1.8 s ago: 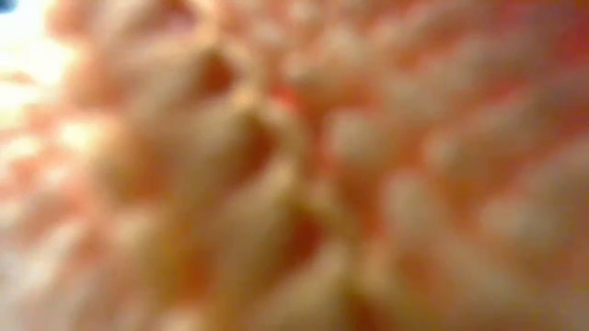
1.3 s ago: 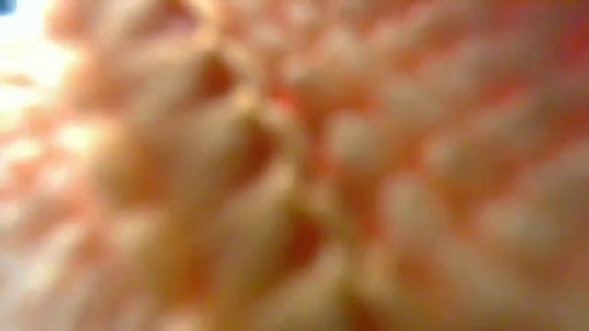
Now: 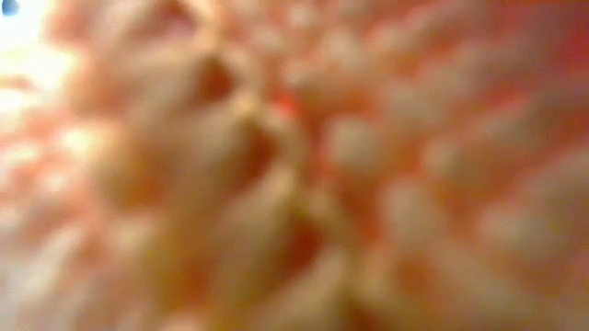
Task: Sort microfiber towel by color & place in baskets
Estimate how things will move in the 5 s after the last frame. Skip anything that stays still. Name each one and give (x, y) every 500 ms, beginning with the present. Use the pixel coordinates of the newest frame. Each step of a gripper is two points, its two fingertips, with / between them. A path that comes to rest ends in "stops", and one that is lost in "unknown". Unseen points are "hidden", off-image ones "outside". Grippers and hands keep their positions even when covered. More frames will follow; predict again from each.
robot's left gripper: (208, 27)/(208, 17) (209, 26)/(208, 16) (213, 17)/(213, 7) (214, 17)/(214, 6) (217, 21)/(217, 11) (217, 21)/(217, 11) (217, 22)/(217, 11) (217, 22)/(217, 12) (217, 25)/(217, 16) (209, 64)/(212, 57) (210, 61)/(212, 58)
robot's right gripper: outside outside outside outside outside outside outside outside outside (528, 49)/(528, 49) (487, 63)/(487, 63)

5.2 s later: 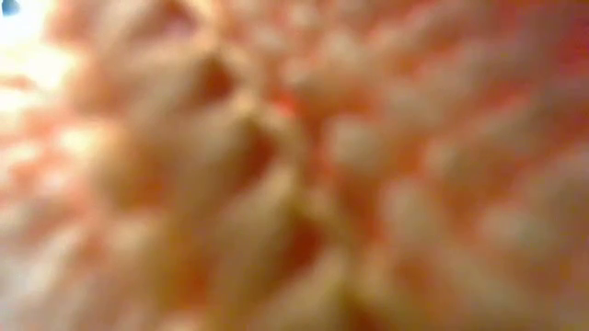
robot's left gripper: (194, 78)/(194, 78) (117, 120)/(120, 120) (109, 132)/(126, 133) (91, 162)/(106, 168) (87, 151)/(87, 151) (154, 55)/(154, 55) outside outside outside outside (283, 2)/outside
robot's right gripper: (468, 57)/(468, 57) (456, 76)/(456, 76) (454, 44)/(454, 44) (462, 39)/(462, 39) (462, 39)/(462, 39) (441, 56)/(441, 56) (415, 57)/(415, 57) (359, 25)/(361, 34) (308, 13)/(314, 26) (310, 48)/(310, 48) (321, 54)/(321, 54)

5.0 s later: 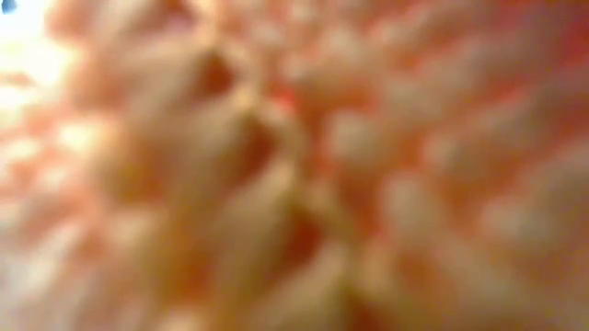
robot's left gripper: (283, 2)/outside (224, 51)/(227, 44) (176, 72)/(176, 63) (153, 99)/(154, 88) stops
robot's right gripper: (321, 54)/(321, 54) (373, 22)/(373, 22) outside outside outside outside outside outside outside outside outside

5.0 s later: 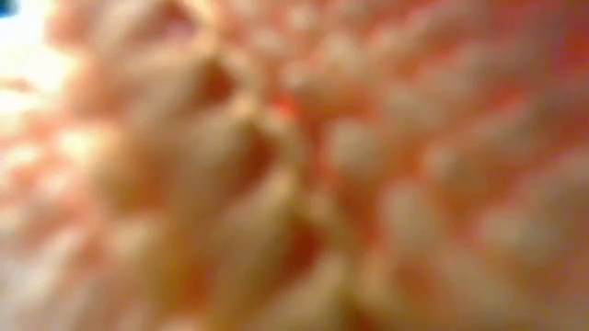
robot's left gripper: (155, 96)/(156, 85) (155, 97)/(155, 86) (155, 97)/(155, 86) (155, 97)/(155, 86) (155, 97)/(156, 87) (155, 97)/(156, 87) (156, 97)/(157, 88) (159, 102)/(159, 100) (177, 98)/(177, 98) (181, 105)/(181, 105) (181, 106)/(181, 106)
robot's right gripper: outside outside outside outside outside outside outside (539, 88)/(539, 88) (498, 104)/(498, 104) (477, 137)/(478, 137) (464, 163)/(480, 162)

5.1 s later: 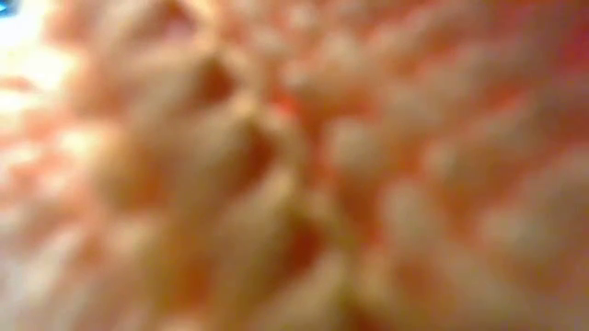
robot's left gripper: (181, 106)/(181, 106) (181, 106)/(181, 106) (192, 87)/(193, 86) (202, 64)/(207, 54) (239, 22)/(247, 10) (312, 4)/outside (332, 13)/outside (331, 23)/(331, 22) (299, 30)/(299, 30) outside outside
robot's right gripper: (460, 169)/(477, 167) (468, 188)/(476, 186) (468, 152)/(468, 152) (424, 101)/(424, 101) (373, 61)/(373, 61) (331, 14)/(331, 14) outside (335, 6)/(335, 7) (397, 74)/(397, 77) (409, 96)/(410, 97) (436, 156)/(436, 156)

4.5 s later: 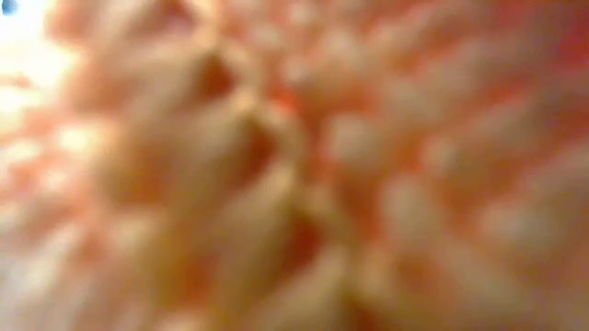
robot's right gripper: (409, 96)/(410, 97) (436, 156)/(436, 156) (411, 131)/(411, 131) (405, 126)/(406, 127) (399, 119)/(399, 119) stops

